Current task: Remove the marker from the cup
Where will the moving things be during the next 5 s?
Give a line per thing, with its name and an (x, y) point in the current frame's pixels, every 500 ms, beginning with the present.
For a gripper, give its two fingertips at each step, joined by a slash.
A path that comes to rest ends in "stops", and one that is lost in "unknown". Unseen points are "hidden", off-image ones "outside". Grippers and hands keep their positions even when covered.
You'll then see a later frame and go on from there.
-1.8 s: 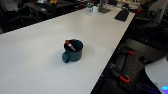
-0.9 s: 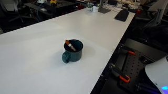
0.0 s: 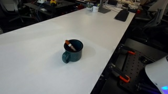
gripper: outside outside outside (99, 2)/(93, 4) (91, 7)/(84, 9) (88, 7)/(80, 9) (87, 8)/(79, 10) (89, 22)/(82, 28) (75, 25)/(66, 31) (73, 29)/(64, 36) (73, 32)/(64, 39)

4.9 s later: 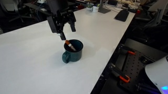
gripper: (73, 32)/(64, 39) (74, 33)/(65, 40) (76, 33)/(68, 41) (81, 32)/(74, 41) (83, 31)/(76, 40) (82, 31)/(75, 40) (78, 34)/(67, 42) (76, 36)/(63, 43) (76, 37)/(64, 44) (73, 40)/(69, 43) (71, 42)/(71, 42)

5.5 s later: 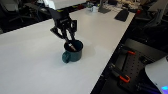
brown and white marker: (73, 48) (73, 48) (73, 48) (73, 48) (73, 48) (72, 48) (71, 49) (70, 48) (66, 34) (64, 15) (66, 4)
dark green mug: (73, 51) (73, 51) (73, 51) (73, 51) (73, 51) (73, 51) (72, 52) (71, 52) (70, 52) stops
gripper: (74, 41)/(69, 43) (76, 37)/(64, 44) (76, 38)/(63, 45) (73, 39)/(59, 45) (71, 39)/(57, 45) (68, 42)/(61, 45) (66, 42)/(63, 44) (65, 42)/(63, 44) (64, 36)/(61, 37) outside outside

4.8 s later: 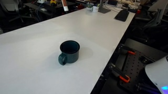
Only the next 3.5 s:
brown and white marker: (64, 1) (70, 10) (77, 23) (84, 35) (86, 37) (85, 38) stops
gripper: outside (68, 0)/outside (75, 16)/(73, 16) (82, 29)/(80, 29) (83, 32)/(82, 32) (85, 30)/(80, 31) stops

